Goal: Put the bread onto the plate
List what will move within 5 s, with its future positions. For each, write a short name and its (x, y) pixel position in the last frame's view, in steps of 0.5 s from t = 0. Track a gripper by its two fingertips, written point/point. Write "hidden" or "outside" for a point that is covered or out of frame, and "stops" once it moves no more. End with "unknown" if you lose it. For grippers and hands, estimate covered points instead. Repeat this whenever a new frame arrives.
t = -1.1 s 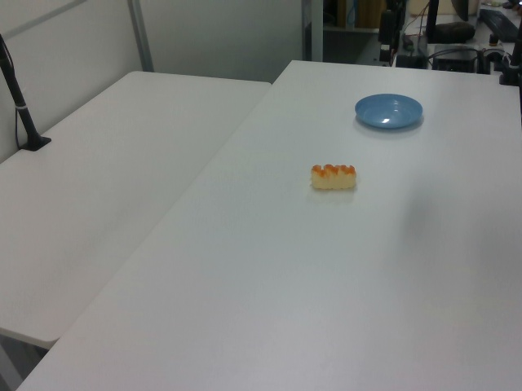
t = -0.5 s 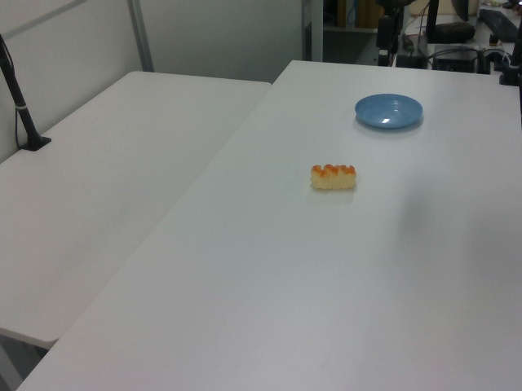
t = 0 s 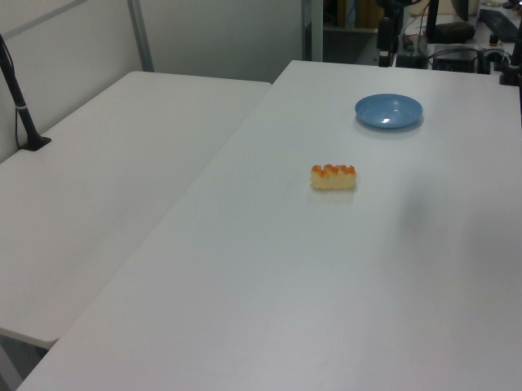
bread: (334, 177) (334, 177) (334, 177) (334, 177) (334, 177) (333, 177) (348, 131) (380, 96) (394, 98) (396, 105) (397, 105)
gripper: (391, 54)/(384, 67) (385, 65)/(381, 81) (352, 106)/(349, 123) (334, 141)/(332, 160) (331, 161)/(328, 180) (332, 176)/(331, 188) (341, 137)/(339, 141) (382, 96)/(380, 99) (394, 102)/(392, 106) (398, 101)/(392, 110) (411, 59)/(395, 72)

